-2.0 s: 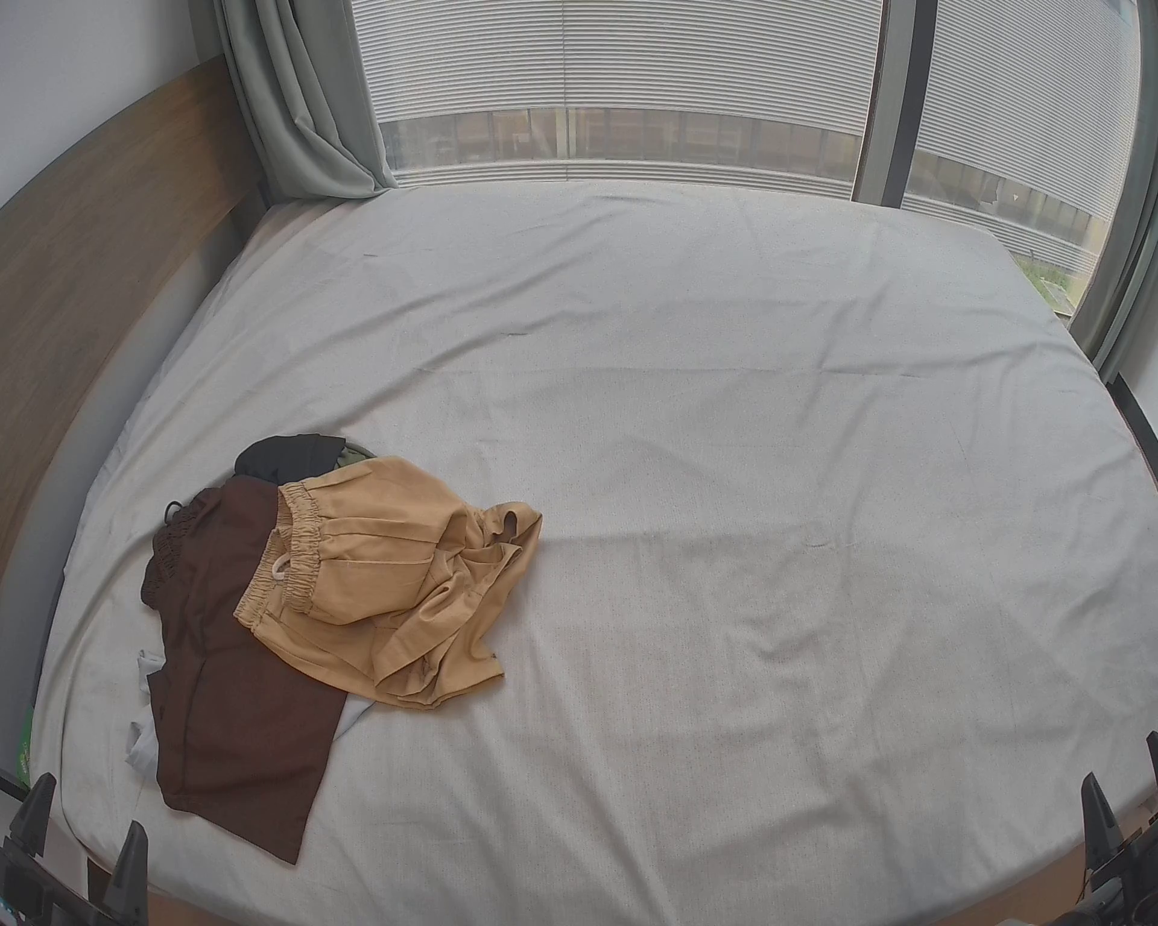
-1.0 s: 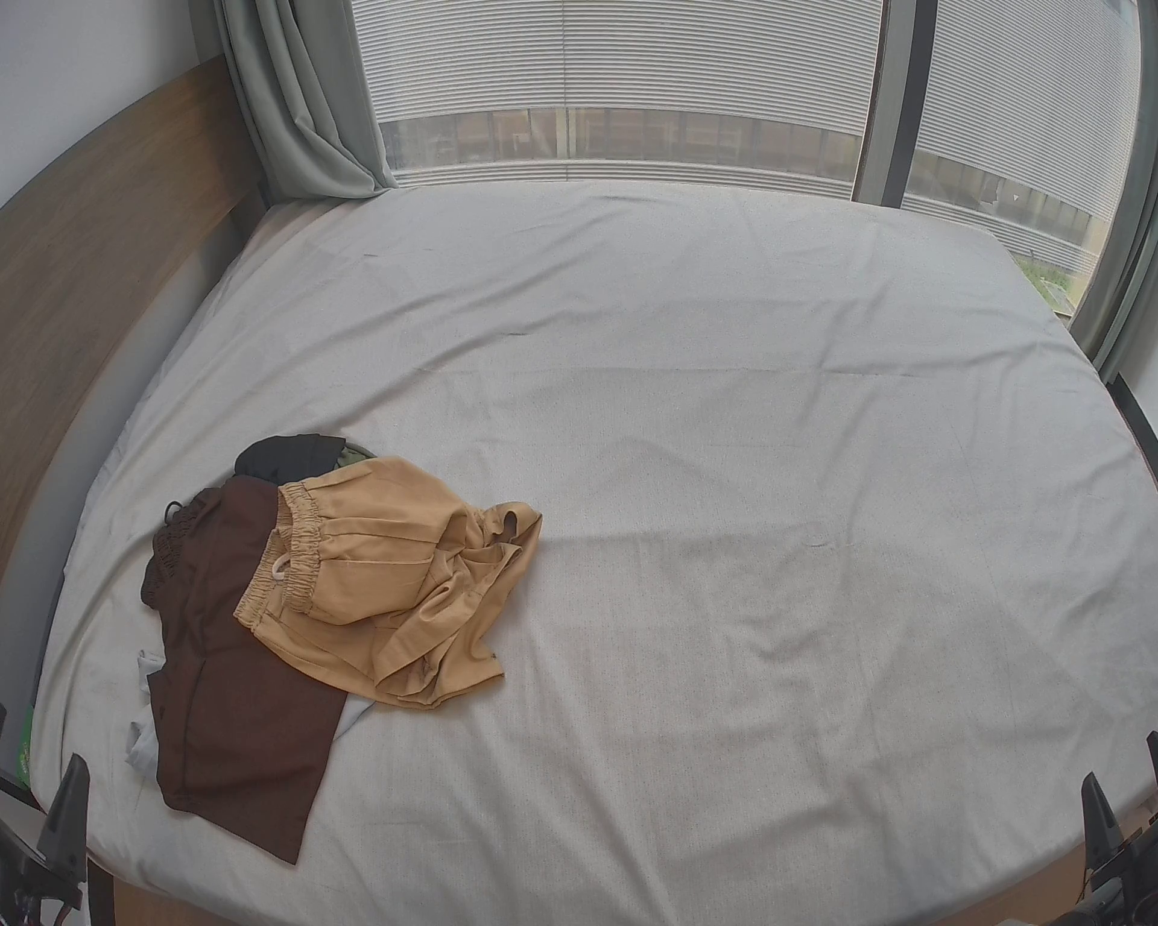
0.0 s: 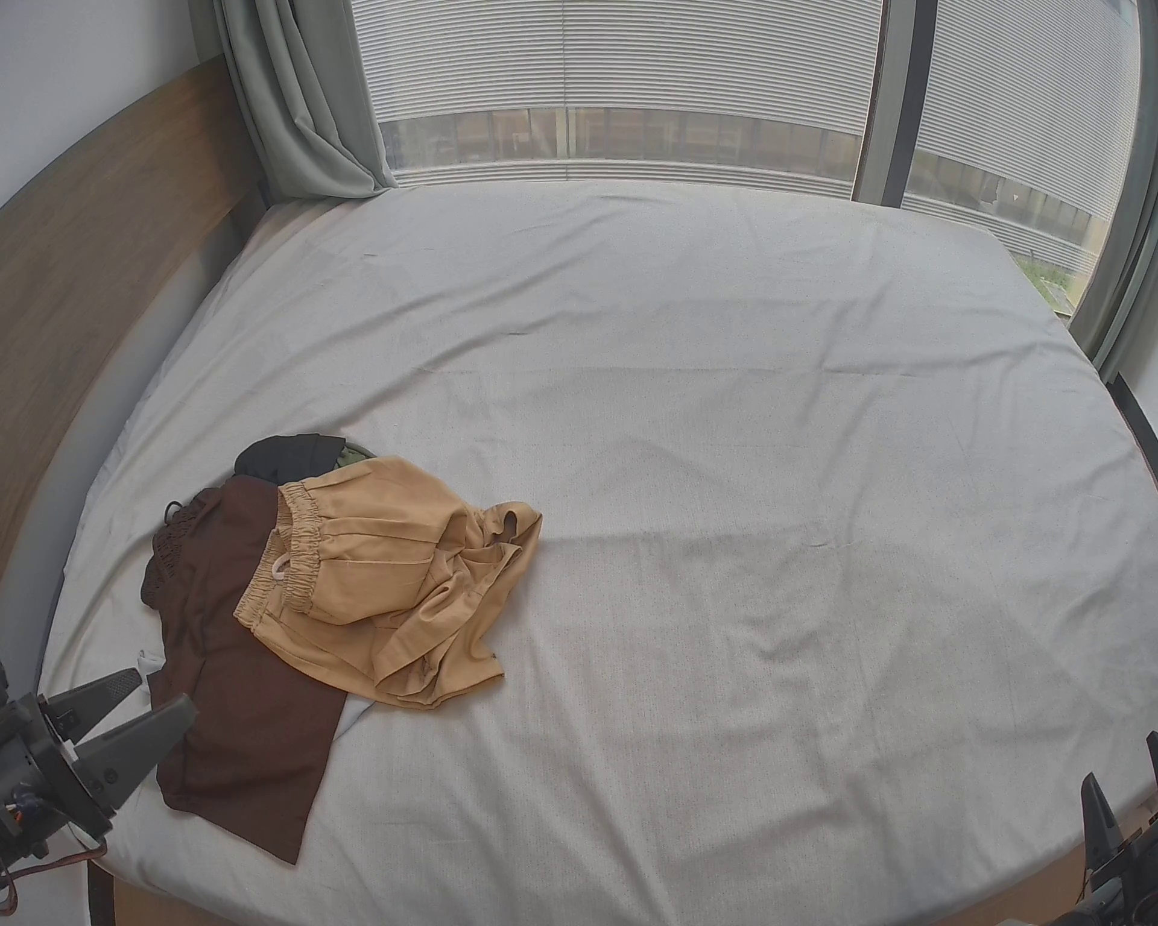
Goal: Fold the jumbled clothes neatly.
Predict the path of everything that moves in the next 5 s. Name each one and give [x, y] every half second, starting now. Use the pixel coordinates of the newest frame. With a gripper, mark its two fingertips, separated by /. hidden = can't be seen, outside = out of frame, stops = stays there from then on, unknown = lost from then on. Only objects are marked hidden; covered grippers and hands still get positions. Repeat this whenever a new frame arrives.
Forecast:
robot's left gripper: [136, 676]/[184, 705] [185, 642]/[235, 659] [207, 588]/[257, 592] [245, 566]/[297, 559] [264, 563]/[315, 553] [280, 556]/[330, 544] [294, 552]/[343, 541] [320, 553]/[370, 546] [335, 555]/[368, 551] [346, 556]/[349, 555] [376, 547]/[379, 547]

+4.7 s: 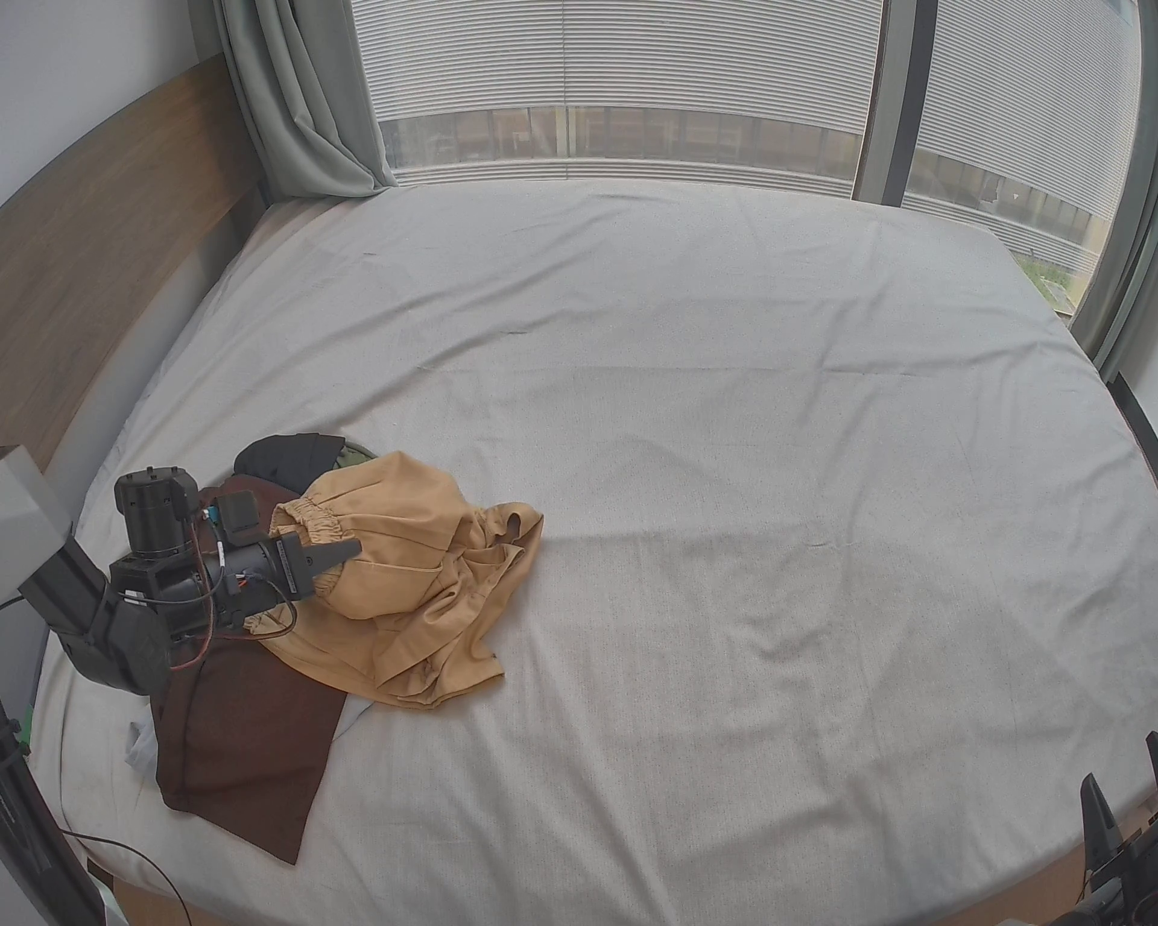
tan drawstring shorts: [394, 579] [398, 579] [402, 579] [408, 575] [416, 570] [451, 562] [555, 576] [659, 589] [764, 602] [719, 620] [674, 637]
robot's left gripper: [357, 549]/[360, 549] [376, 549]/[379, 548] [372, 553]/[375, 553] [382, 539]/[386, 537] [398, 451]/[401, 447] [446, 411]/[449, 405] [573, 415]/[577, 409] [727, 458]/[732, 454] [863, 334]/[869, 327] [840, 93]/[842, 83] [685, 483]/[688, 478]

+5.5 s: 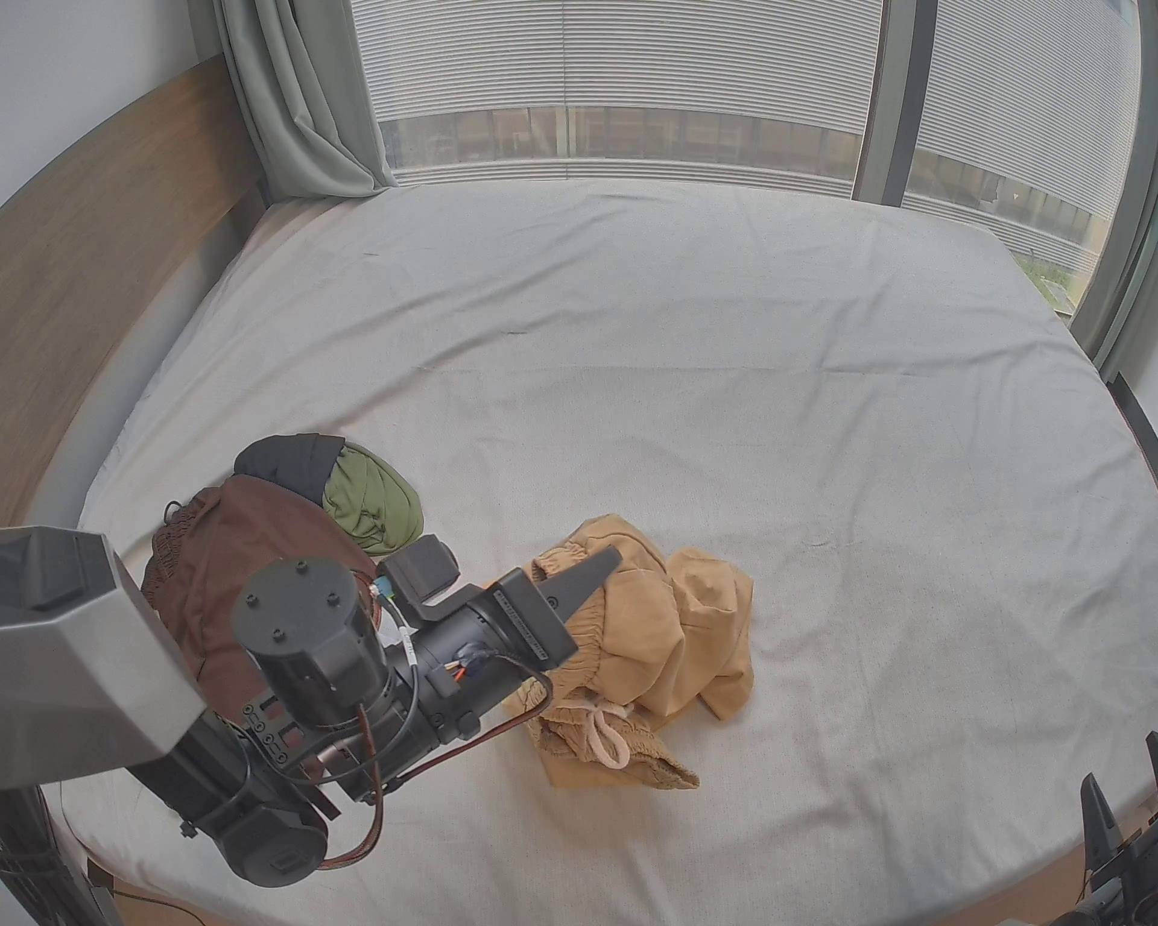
tan drawstring shorts: [630, 655] [590, 650] [556, 644] [538, 639] [534, 641] [534, 642] [533, 642] [530, 641] stops
robot's left gripper: [608, 560]/[612, 558] [504, 556]/[508, 556] [416, 535]/[420, 537] [383, 513]/[387, 514] [388, 522]/[392, 523] [387, 526]/[391, 527] [383, 523]/[387, 524] [383, 523]/[387, 524] [382, 520]/[385, 521] [382, 517]/[385, 518] [376, 513]/[380, 514]
robot's right gripper: [1090, 775]/[1150, 734] [1090, 775]/[1150, 734] [1090, 776]/[1150, 734] [1085, 780]/[1148, 735] [1084, 781]/[1149, 733] [1085, 781]/[1149, 732] outside outside [1062, 598]/[1096, 571] [973, 567]/[1012, 551] [883, 544]/[919, 556]

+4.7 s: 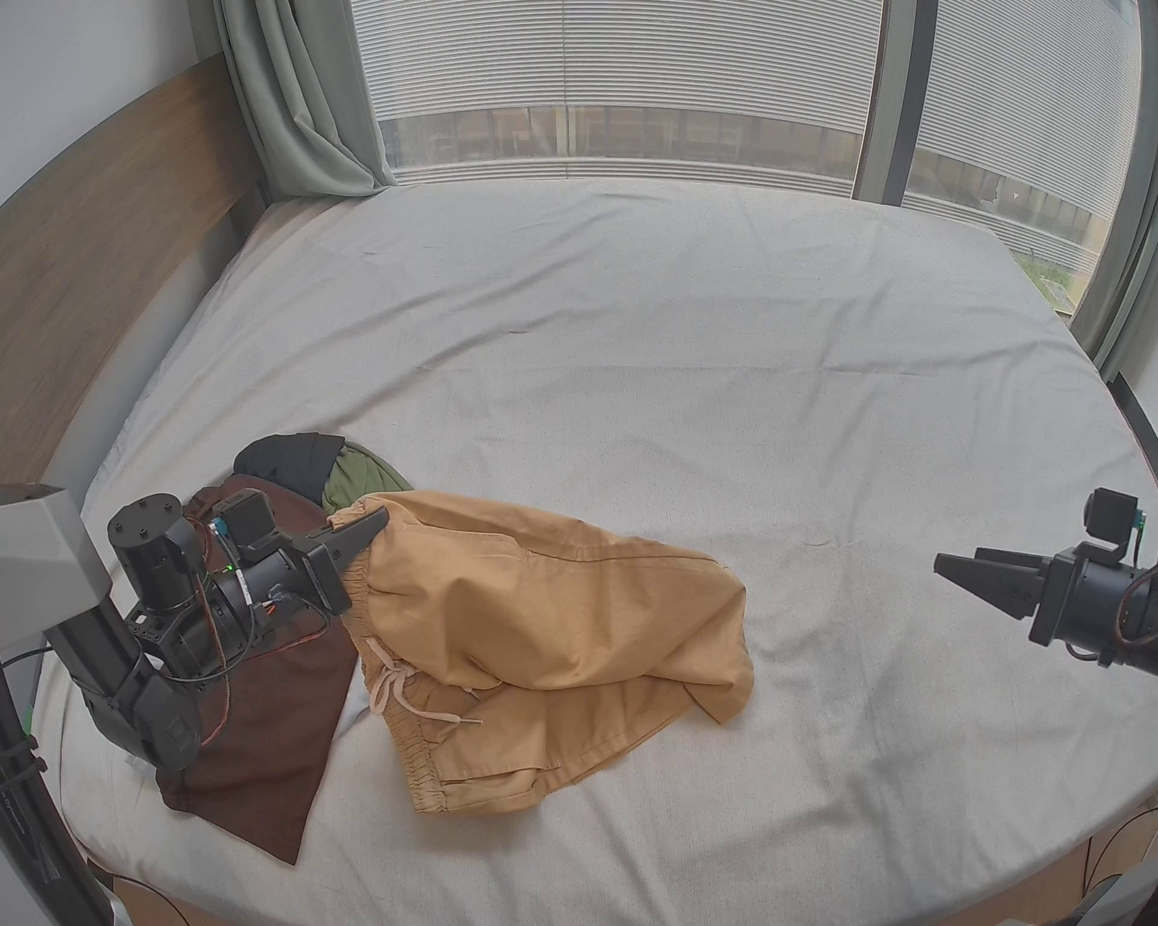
tan drawstring shorts: [525, 638] [522, 637] [520, 637] [519, 637] [519, 637] [519, 637] [519, 637] [519, 638] [526, 651] [535, 669] [534, 675]
robot's left gripper: [382, 516]/[386, 517] [374, 512]/[377, 513] [372, 512]/[375, 513] [373, 516]/[376, 517] [373, 518]/[377, 519] [373, 516]/[376, 517] [373, 516]/[377, 516] [373, 516]/[377, 516] [375, 520]/[378, 521] [375, 539]/[379, 540] [367, 551]/[370, 552]
robot's right gripper: [938, 559]/[977, 551] [858, 550]/[897, 563] [796, 572]/[840, 585] [747, 619]/[793, 634] [719, 651]/[764, 673] [706, 657]/[748, 683] [709, 639]/[750, 666] [721, 659]/[722, 660] [714, 743]/[716, 743] [722, 811]/[724, 810] [711, 804]/[743, 797]

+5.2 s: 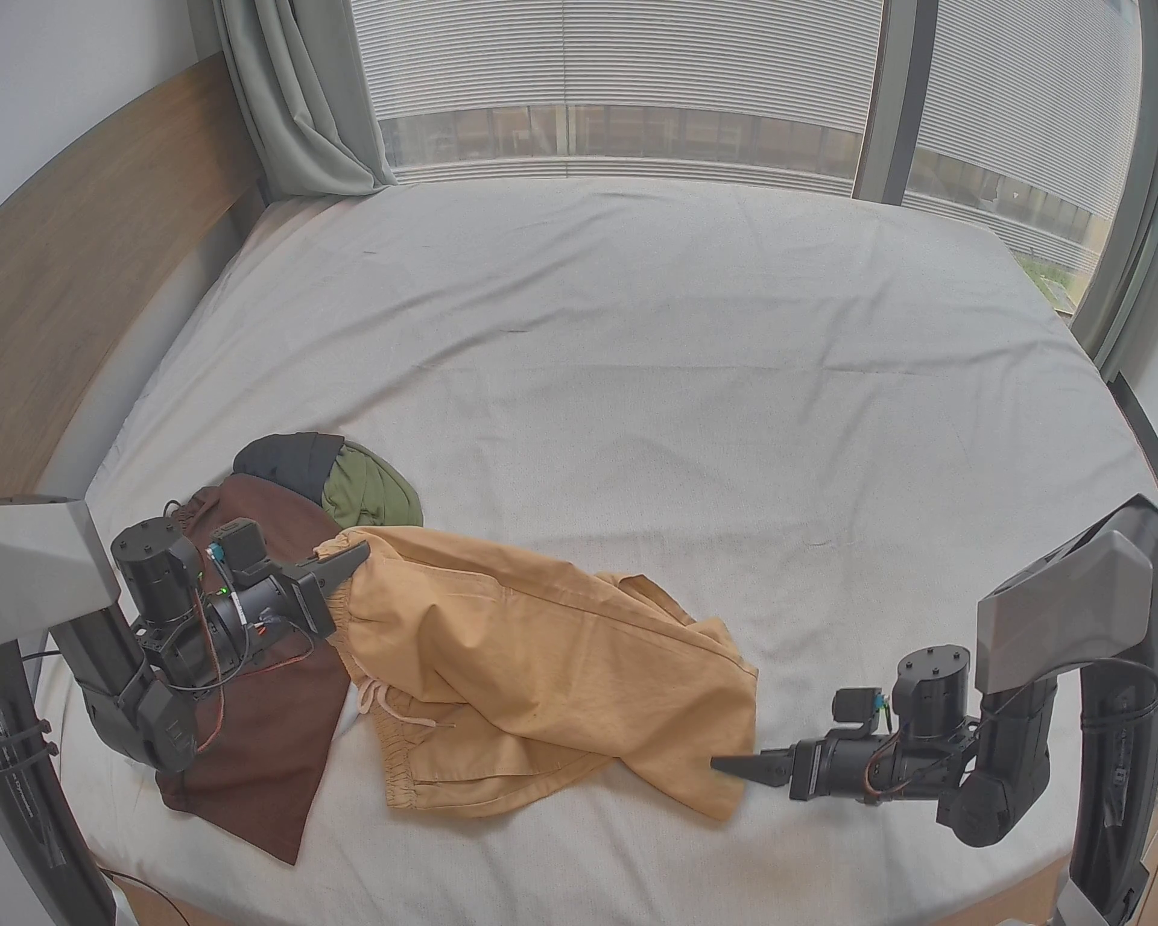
tan drawstring shorts: [534, 675] [533, 673] [531, 667] [529, 662] [530, 662] [530, 662] [532, 660] [534, 657] [539, 650] [555, 624] [571, 599]
robot's left gripper: [364, 549]/[367, 550] [362, 544]/[365, 545] [358, 535]/[362, 536] [354, 531]/[358, 531] [354, 532]/[358, 533] [356, 533]/[359, 534] [357, 535]/[361, 536] [358, 533]/[361, 534] [375, 516]/[378, 516] [383, 477]/[386, 477] [389, 460]/[392, 461]
robot's right gripper: [714, 760]/[762, 753] [713, 705]/[758, 709] [692, 680]/[732, 692] [711, 643]/[746, 656] [735, 619]/[764, 634] [715, 623]/[748, 640] [704, 598]/[733, 627] [718, 605]/[720, 608] [740, 574]/[741, 576] [779, 521]/[779, 523] [838, 460]/[838, 462]

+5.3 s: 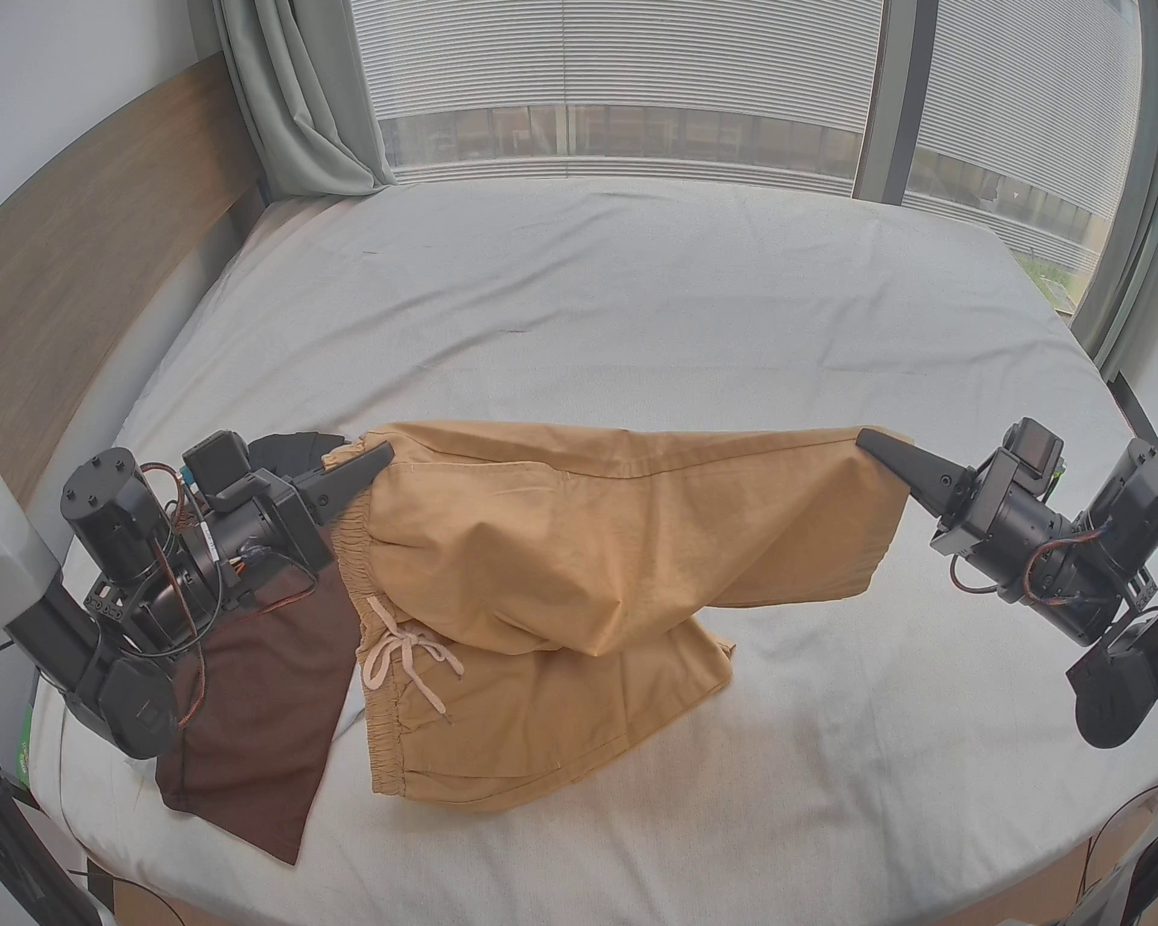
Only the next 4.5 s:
tan drawstring shorts: [581, 584] [593, 549] [599, 534] stops
robot's left gripper: [386, 453]/[389, 453] [374, 407]/[377, 408] [366, 398]/[369, 399] [355, 401]/[358, 402] [354, 405]/[357, 405] [363, 404]/[366, 404] [388, 393]/[391, 392] [394, 386]/[397, 384] [397, 384]/[400, 382] [406, 386]/[408, 384]
robot's right gripper: [863, 433]/[863, 435] [900, 403]/[900, 405] [931, 396]/[930, 397] [938, 402]/[938, 403] [936, 406]/[936, 408] [918, 401]/[918, 403] [886, 390]/[886, 392] [863, 389]/[864, 390] [834, 380]/[835, 381] [827, 375]/[828, 376]

